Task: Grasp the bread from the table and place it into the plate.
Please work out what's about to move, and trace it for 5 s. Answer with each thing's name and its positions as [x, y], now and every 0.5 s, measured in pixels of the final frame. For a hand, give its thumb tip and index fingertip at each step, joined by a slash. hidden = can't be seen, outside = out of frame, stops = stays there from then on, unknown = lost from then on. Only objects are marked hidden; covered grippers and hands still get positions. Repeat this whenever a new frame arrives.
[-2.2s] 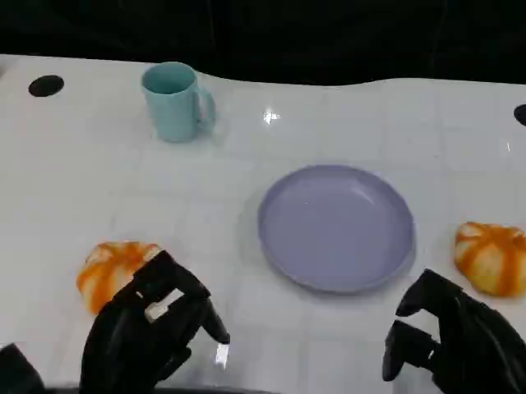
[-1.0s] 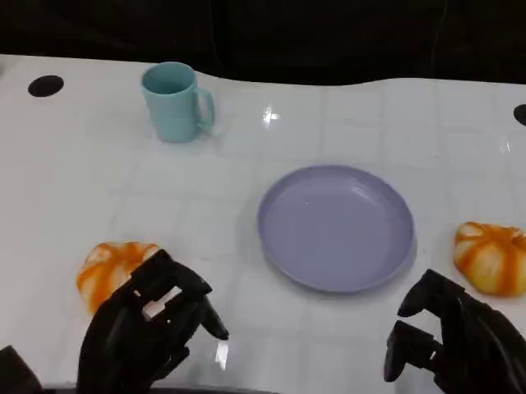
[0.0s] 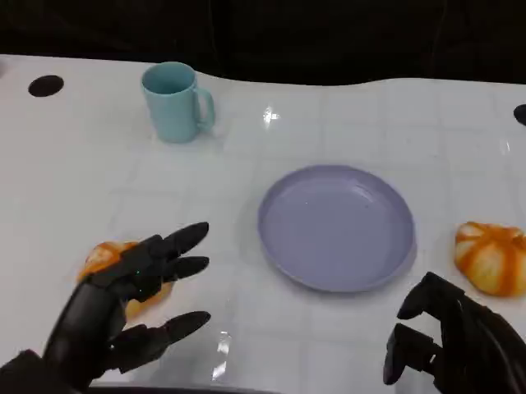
left robot hand: [208, 316]/[206, 227] [201, 328]/[201, 219] [182, 330]/[190, 221] [164, 332]/[178, 226] [151, 317]/[169, 213] [141, 319]/[159, 221] [133, 317]/[155, 227] [126, 314]/[150, 233] [124, 310]/[150, 236] [125, 309]/[152, 242] [125, 306]/[150, 247]

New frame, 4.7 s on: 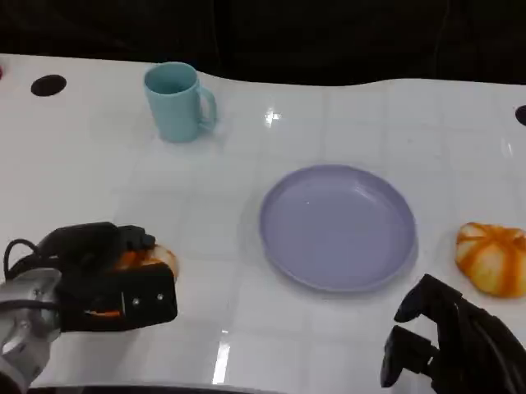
orange-striped bread roll: [130, 280] [129, 274] [129, 268] [146, 248] [160, 227] [178, 210] [198, 199] [218, 193] [244, 193] [274, 198] [299, 198]
left robot hand: [126, 309]/[153, 245] [125, 304]/[148, 249] [124, 299]/[143, 254] [140, 280]/[159, 238] [154, 259]/[173, 217] [171, 243]/[190, 200] [190, 233]/[209, 189] [210, 226]/[230, 182] [235, 225]/[256, 182] [264, 230]/[286, 188] [289, 229]/[312, 187]
right robot hand: [385, 385]/[397, 320] [386, 384]/[397, 319] [386, 383]/[398, 318] [385, 383]/[398, 318] [385, 384]/[397, 318] [384, 385]/[396, 320] [383, 386]/[395, 321] [382, 387]/[393, 321] [381, 388]/[391, 322] [379, 389]/[389, 323] [376, 390]/[386, 324]

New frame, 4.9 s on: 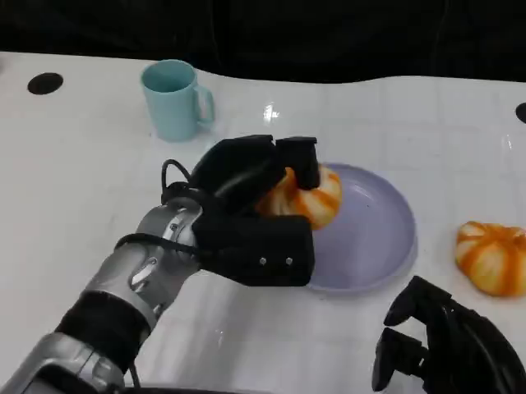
orange-striped bread roll: [297, 197] [310, 202] [325, 202] [321, 221] [316, 233] stops
left robot hand: [287, 228]/[309, 186] [300, 232]/[323, 190] [314, 233]/[336, 191] [319, 237]/[347, 176] [321, 237]/[353, 160] [321, 237]/[346, 152] [322, 233]/[336, 146] [315, 232]/[327, 156] [301, 239]/[310, 172] [285, 254]/[294, 193] [281, 275]/[273, 219]

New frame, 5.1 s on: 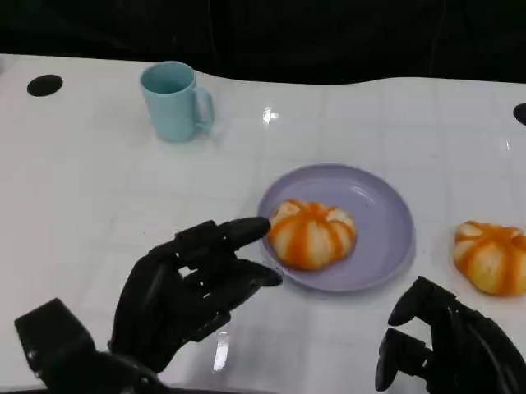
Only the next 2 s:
left robot hand: [280, 280]/[269, 224] [271, 307]/[260, 251] [257, 332]/[247, 281] [246, 340]/[234, 290] [235, 348]/[221, 299]

